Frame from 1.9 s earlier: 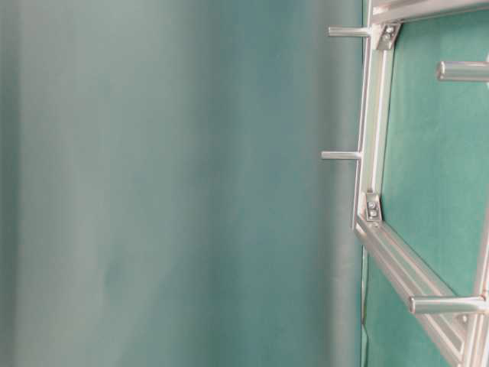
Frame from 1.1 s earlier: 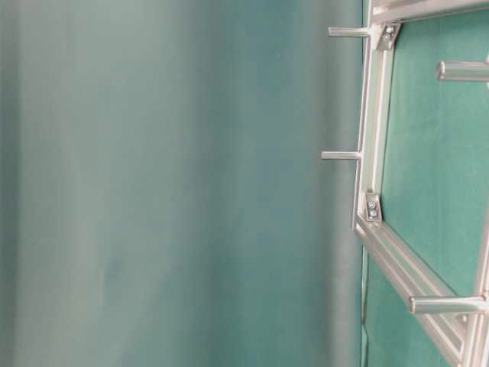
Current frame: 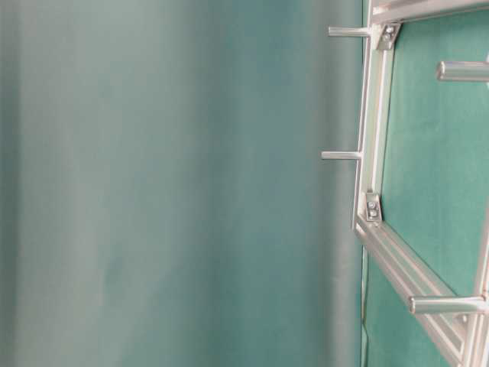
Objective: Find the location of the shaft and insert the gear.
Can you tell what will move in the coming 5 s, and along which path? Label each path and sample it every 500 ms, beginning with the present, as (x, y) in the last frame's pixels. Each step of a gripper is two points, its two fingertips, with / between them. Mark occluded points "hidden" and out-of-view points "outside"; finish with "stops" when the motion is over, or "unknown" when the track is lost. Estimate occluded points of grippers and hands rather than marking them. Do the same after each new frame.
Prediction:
blue plastic gear: hidden hidden hidden hidden hidden (401, 9) (410, 29) (430, 31) (441, 47) (443, 69) (428, 83)
black robot gripper: outside outside outside outside outside outside (402, 17)/(371, 35) (427, 16)/(391, 35) (443, 32)/(403, 51) (448, 57)/(406, 73) (429, 80)/(390, 91)

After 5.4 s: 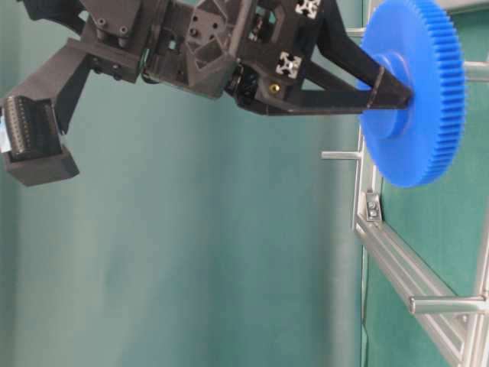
blue plastic gear: (411, 92) (412, 72) (427, 67) (436, 71) (437, 74) (438, 75) (438, 74) (446, 62) (450, 60) (452, 67) (462, 71)
black robot gripper: (410, 98)/(374, 102) (410, 71)/(375, 79) (426, 60)/(388, 73) (437, 66)/(398, 80) (439, 73)/(399, 87) (440, 77)/(400, 90) (439, 75)/(400, 89) (449, 56)/(407, 73) (453, 55)/(412, 71) (455, 64)/(414, 79) (468, 68)/(425, 82)

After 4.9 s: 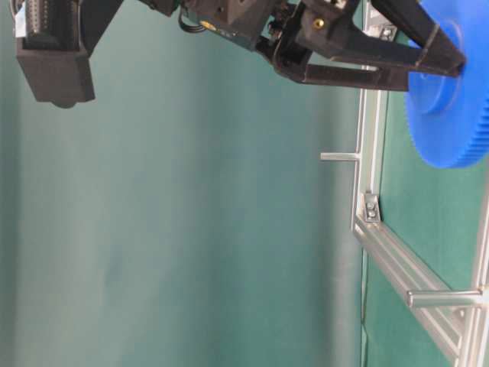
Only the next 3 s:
blue plastic gear: (458, 70) (473, 76) (484, 77) stops
black robot gripper: (462, 67)/(420, 81) (487, 74)/(442, 87) (487, 75)/(458, 88) (487, 75)/(459, 88) (466, 72)/(435, 86) (425, 67)/(394, 81) (385, 62)/(352, 77)

